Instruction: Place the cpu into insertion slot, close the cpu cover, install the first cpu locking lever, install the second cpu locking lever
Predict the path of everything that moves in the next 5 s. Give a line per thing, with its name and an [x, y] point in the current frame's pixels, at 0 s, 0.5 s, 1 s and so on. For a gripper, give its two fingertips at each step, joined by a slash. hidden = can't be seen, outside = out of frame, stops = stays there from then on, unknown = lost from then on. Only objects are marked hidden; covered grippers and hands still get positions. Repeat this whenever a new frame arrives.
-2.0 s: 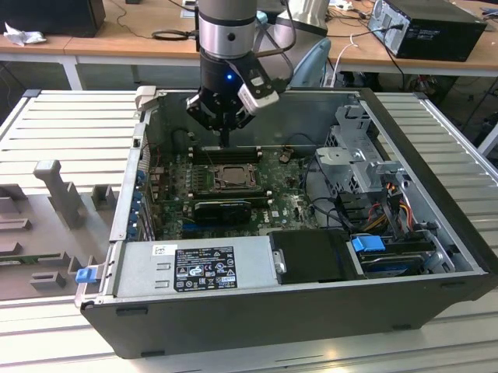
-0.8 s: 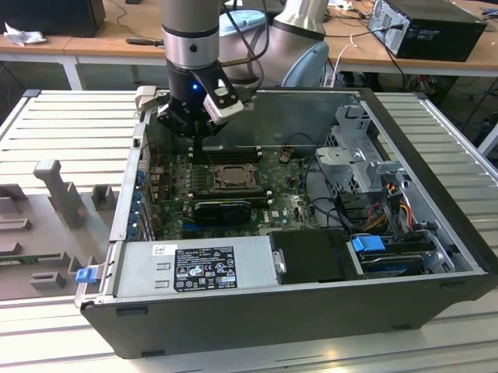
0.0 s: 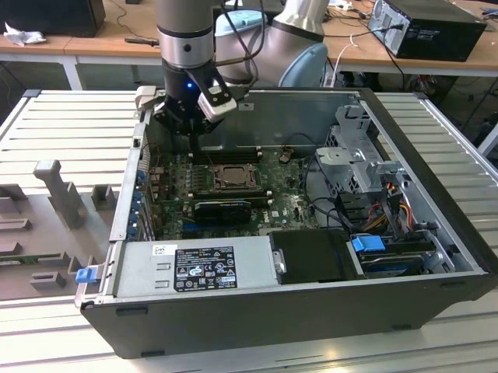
first metal CPU locking lever: [209, 157] [210, 157] [211, 157] [212, 156] [216, 157] [223, 158] [230, 159] stops
gripper: [192, 158]/[192, 158] [198, 156]/[197, 156] [200, 156]/[200, 156] [203, 155]/[203, 156] [206, 155]/[206, 155] [208, 155]/[208, 155] [211, 155]/[210, 155] [214, 155]/[214, 155] [218, 155]/[218, 155] [224, 155]/[223, 155] [227, 155]/[227, 155]

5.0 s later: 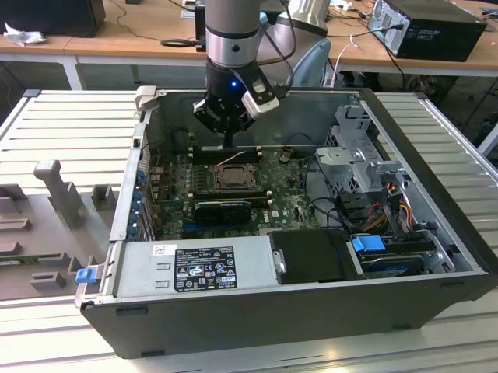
gripper: [227, 155]/[227, 155] [228, 151]/[227, 151] [228, 154]/[228, 154] [228, 157]/[228, 157] [228, 158]/[228, 158] [228, 158]/[228, 158] [228, 159]/[228, 159] [228, 159]/[228, 159] [230, 161]/[230, 161] [234, 162]/[233, 162] [235, 162]/[235, 162]

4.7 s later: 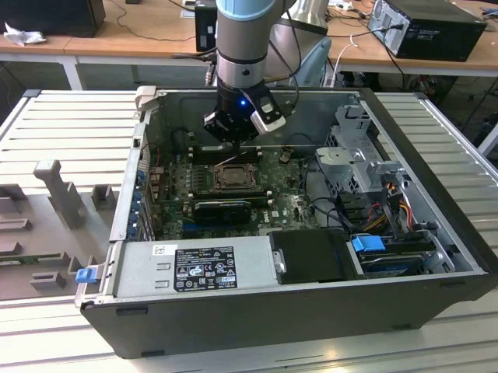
gripper: [234, 161]/[234, 161] [236, 163]/[236, 163] [238, 164]/[238, 164] [239, 165]/[239, 165] [240, 166]/[239, 166] [240, 169]/[240, 169] [240, 171]/[240, 171] [241, 173]/[240, 173] [241, 174]/[240, 174] [241, 172]/[240, 172] [241, 165]/[241, 165]

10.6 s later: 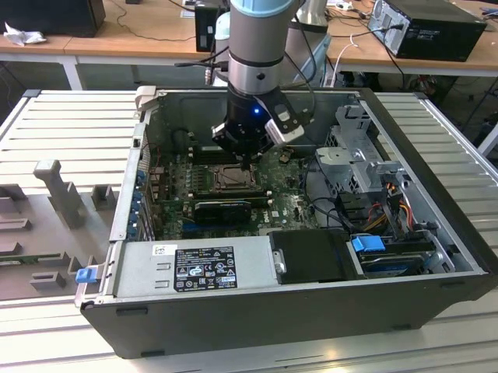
gripper: [246, 178]/[245, 178] [245, 187]/[245, 187] [246, 187]/[245, 187] [245, 189]/[245, 189] [240, 190]/[240, 190] [235, 191]/[234, 191] [228, 192]/[228, 192] [225, 195]/[225, 195] [221, 196]/[221, 196] [221, 199]/[220, 199] [217, 200]/[217, 200]

